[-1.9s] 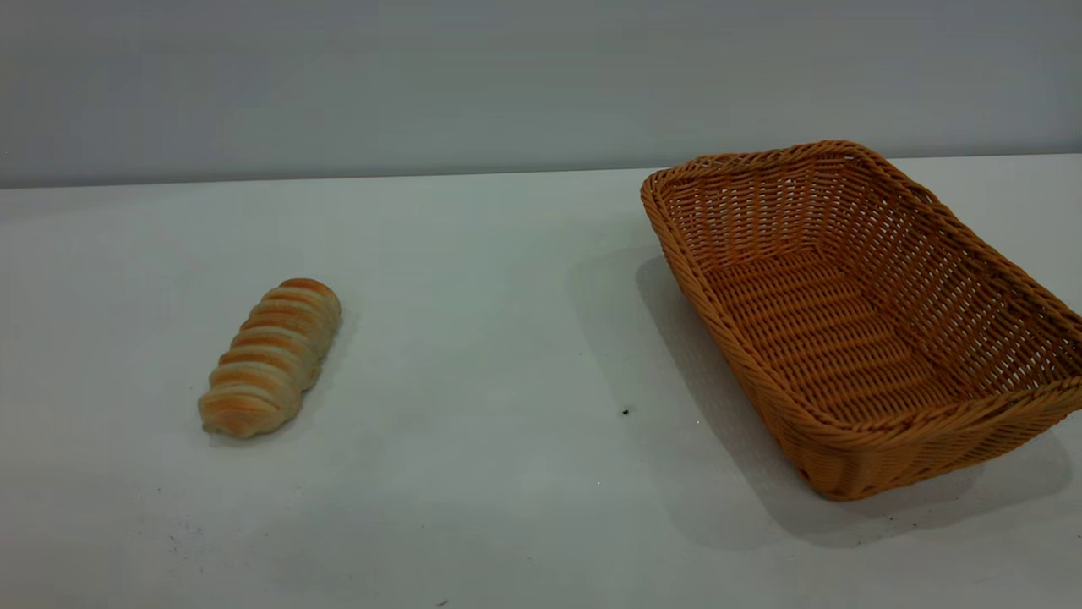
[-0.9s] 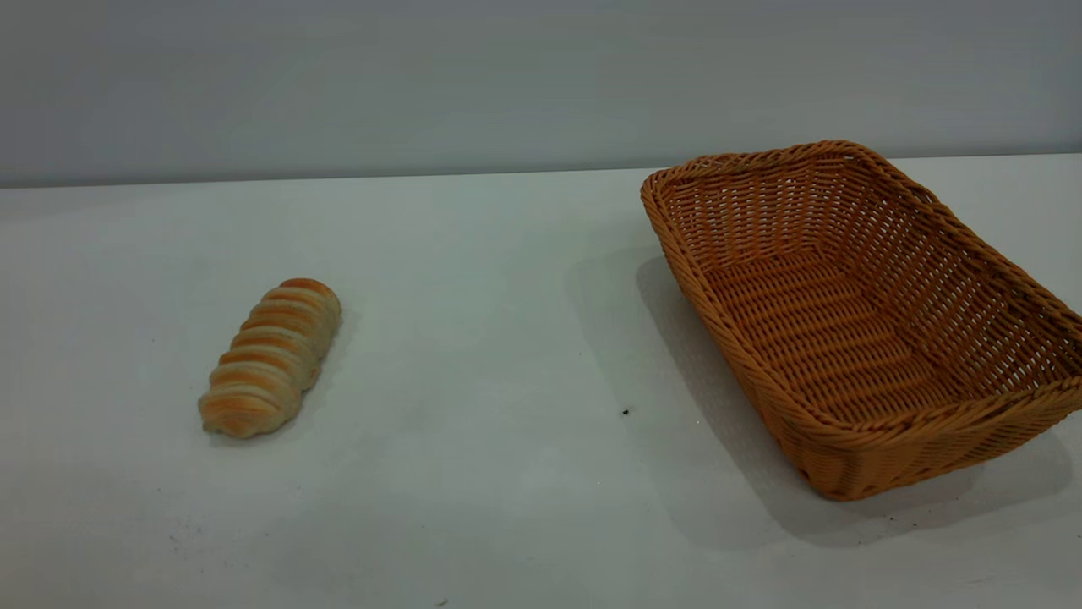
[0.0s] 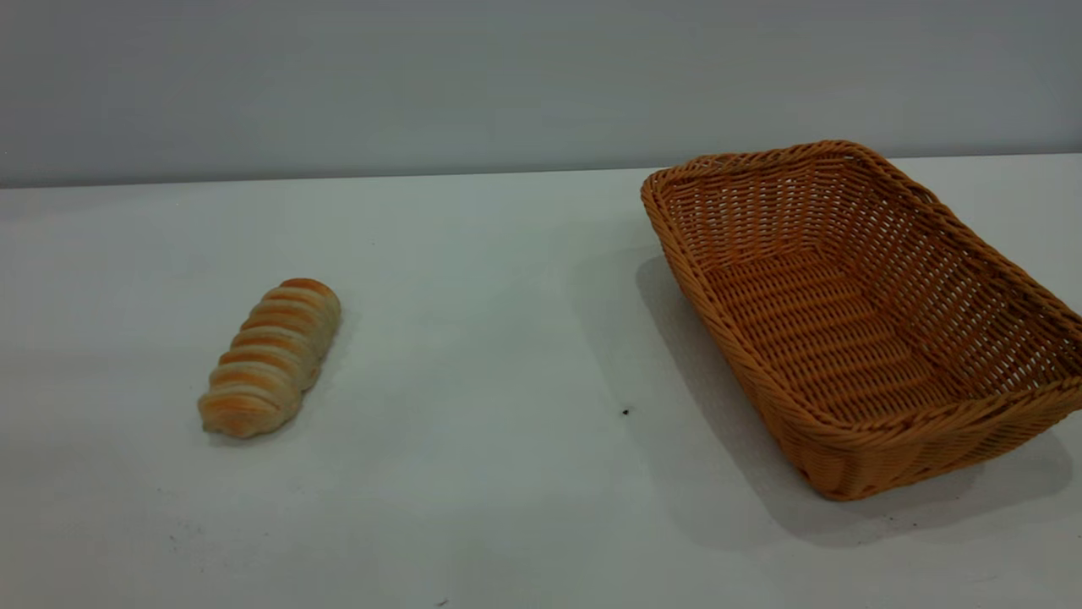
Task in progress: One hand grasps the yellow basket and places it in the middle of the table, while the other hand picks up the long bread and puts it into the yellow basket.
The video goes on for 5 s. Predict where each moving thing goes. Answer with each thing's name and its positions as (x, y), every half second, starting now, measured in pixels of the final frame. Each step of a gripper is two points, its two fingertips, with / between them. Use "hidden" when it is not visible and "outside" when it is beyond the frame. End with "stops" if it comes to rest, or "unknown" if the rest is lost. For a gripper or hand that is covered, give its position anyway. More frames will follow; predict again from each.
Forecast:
yellow-brown wicker basket: (861, 320) (861, 320) (861, 320) (860, 320) (857, 320) (719, 317) (597, 328) (546, 352) (538, 360) stops
robot's left gripper: outside outside outside outside outside outside outside outside outside (62, 246)/(143, 236) (179, 323)/(246, 317)
robot's right gripper: outside outside (1025, 336)/outside (964, 390)/(1050, 440) (947, 429)/(996, 461) (925, 376)/(931, 379) (793, 289)/(799, 291) (724, 324)/(754, 329) (696, 201)/(781, 197) (727, 76)/(792, 64) outside

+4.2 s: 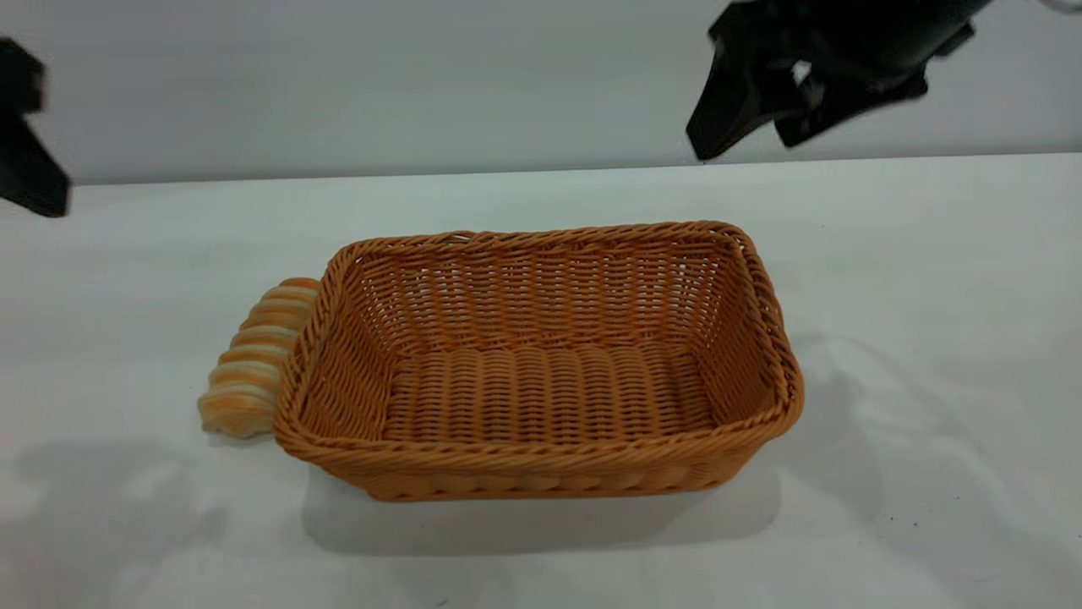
long striped bread: (270, 359) (270, 359) (270, 359) (270, 357) (212, 285) (330, 194) (445, 268) (509, 342) stops
robot's left gripper: outside/(62, 196) (113, 279)/(188, 271) (228, 343)/(291, 340) (262, 363)/(297, 362) (201, 296)/(209, 296) (297, 157)/(305, 157) (465, 258)/(480, 263) (398, 227)/(465, 259) outside outside outside
robot's right gripper: (706, 142)/(780, 134) outside outside outside outside outside outside outside outside outside outside

